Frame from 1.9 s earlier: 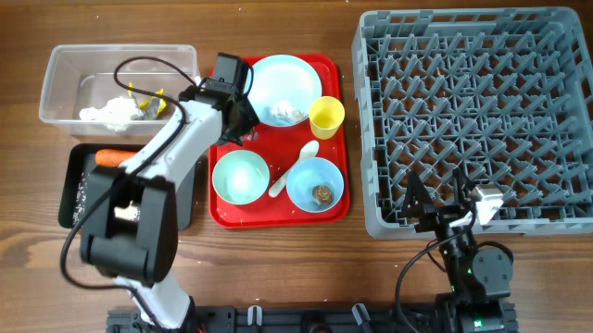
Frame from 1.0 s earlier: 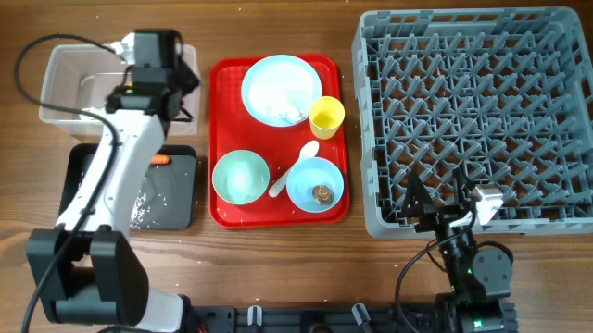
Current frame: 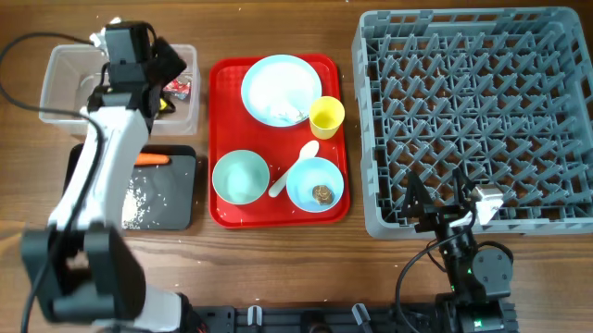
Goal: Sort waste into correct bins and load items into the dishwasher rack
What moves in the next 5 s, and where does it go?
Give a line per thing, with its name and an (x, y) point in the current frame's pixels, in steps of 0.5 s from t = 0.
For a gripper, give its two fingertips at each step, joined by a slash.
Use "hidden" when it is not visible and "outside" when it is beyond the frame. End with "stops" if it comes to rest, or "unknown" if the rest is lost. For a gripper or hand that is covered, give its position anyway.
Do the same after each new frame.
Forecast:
crumpled white tissue: (286, 112) (286, 112) (286, 112) hidden hidden hidden hidden hidden hidden (86, 109) (86, 109)
robot's left gripper: (140, 74)/(169, 52) (240, 80)/(276, 71) (257, 104)/(291, 96) (263, 110)/(296, 103) (284, 108)/(285, 108) (242, 69)/(242, 69) (118, 60)/(119, 60) (90, 97)/(102, 84) (97, 91)/(119, 70) (205, 73)/(230, 65) (287, 147)/(311, 150)

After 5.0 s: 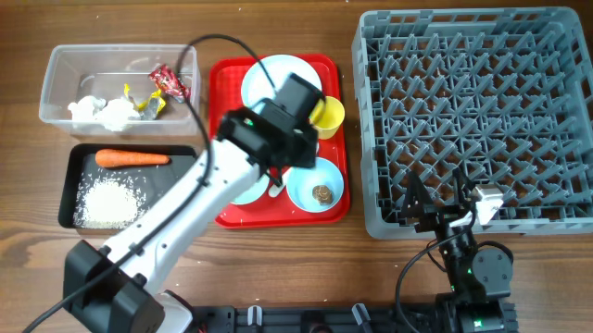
brown food scrap: (322, 194) hidden hidden hidden hidden hidden (307, 189) (307, 189) (307, 190) hidden hidden
blue bowl: (314, 184) (314, 184) (314, 184) (314, 184) (314, 184) (300, 176) stops
white plastic spoon: (295, 167) hidden hidden hidden hidden hidden (278, 162) stops
robot's left gripper: (287, 147)/(311, 150) (306, 185)/(331, 194) (311, 186)/(330, 193) (311, 183)/(329, 190) (306, 180)/(330, 189) (291, 172)/(315, 179) (286, 176)/(312, 184) (284, 176)/(315, 185) (287, 180)/(319, 189) (294, 183)/(317, 190) (306, 183)/(311, 184)

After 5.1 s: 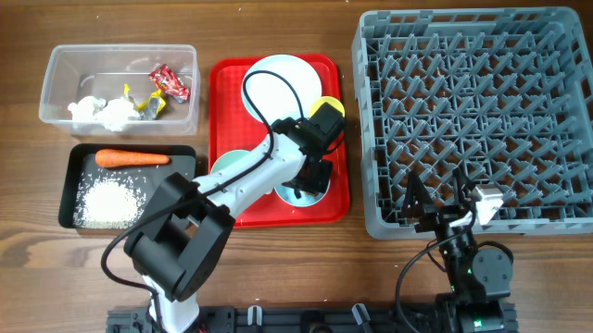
robot's left gripper: (306, 182)/(311, 184) (293, 176)/(316, 184) (290, 173)/(319, 182) (290, 176)/(322, 186) (289, 181)/(315, 189) (289, 180)/(306, 185) (286, 171)/(307, 177) (289, 175)/(312, 182) (293, 180)/(307, 184) (295, 177)/(307, 181) (285, 167)/(301, 170)

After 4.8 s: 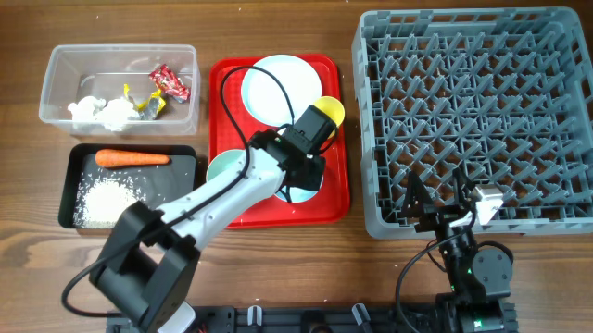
robot's left gripper: (296, 170)/(310, 174) (241, 148)/(257, 148) (141, 159)/(155, 150) (142, 186)/(155, 174) (139, 194)/(159, 177) (126, 168)/(154, 142) (178, 144)/(202, 130) (275, 134)/(275, 134) (274, 146)/(274, 146) (283, 154)/(284, 154) (282, 130)/(295, 130)

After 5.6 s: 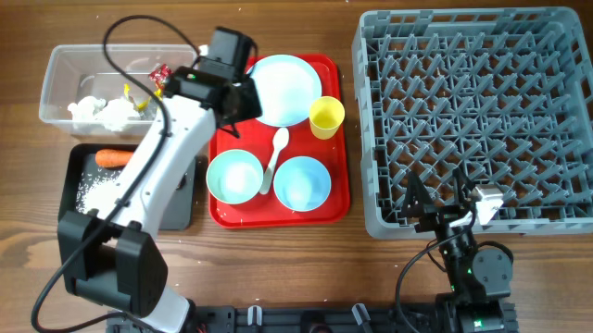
robot's left gripper: (225, 110)/(249, 104) (217, 121)/(249, 112) (246, 121)/(271, 115) (263, 126)/(288, 121) (286, 129)/(311, 126) (297, 129)/(319, 128) (302, 125)/(315, 124) (306, 116)/(306, 116) (273, 99)/(277, 97) (294, 102)/(309, 97) (300, 105)/(314, 100)
robot's right gripper: (413, 172)/(454, 169) (413, 172)/(454, 169) (413, 172)/(454, 169) (413, 172)/(454, 169) (413, 172)/(454, 169) (413, 172)/(454, 169) (413, 172)/(454, 169) (413, 172)/(454, 169) (415, 164)/(453, 159) (419, 114)/(464, 121) (399, 115)/(441, 129)

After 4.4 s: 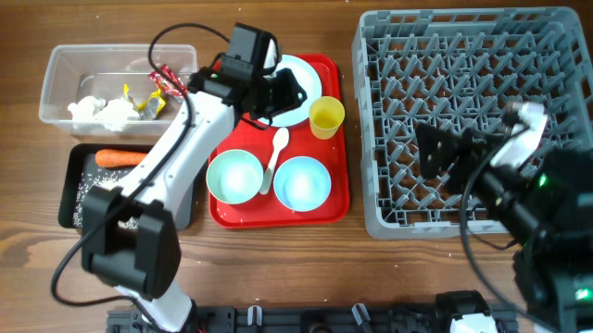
yellow cup: (326, 117) (326, 117) (326, 117) (326, 117) (323, 114) (310, 95) (291, 71) (284, 69) (306, 82) (314, 89) (320, 89)
robot's left gripper: (291, 100)/(305, 95) (298, 106)/(312, 100) (306, 115)/(318, 110) (309, 117)/(321, 114) (310, 121)/(313, 120) (299, 108)/(299, 108) (277, 74)/(277, 74) (276, 73)/(276, 73) (302, 86)/(302, 86) (309, 90)/(309, 90) (316, 91)/(316, 91)
robot's right gripper: (419, 122)/(464, 128) (402, 115)/(445, 128) (393, 120)/(435, 134) (393, 123)/(436, 135) (393, 127)/(436, 139) (382, 132)/(424, 133) (353, 140)/(373, 109) (352, 122)/(371, 88) (348, 115)/(350, 81) (352, 123)/(344, 87) (338, 114)/(339, 82)

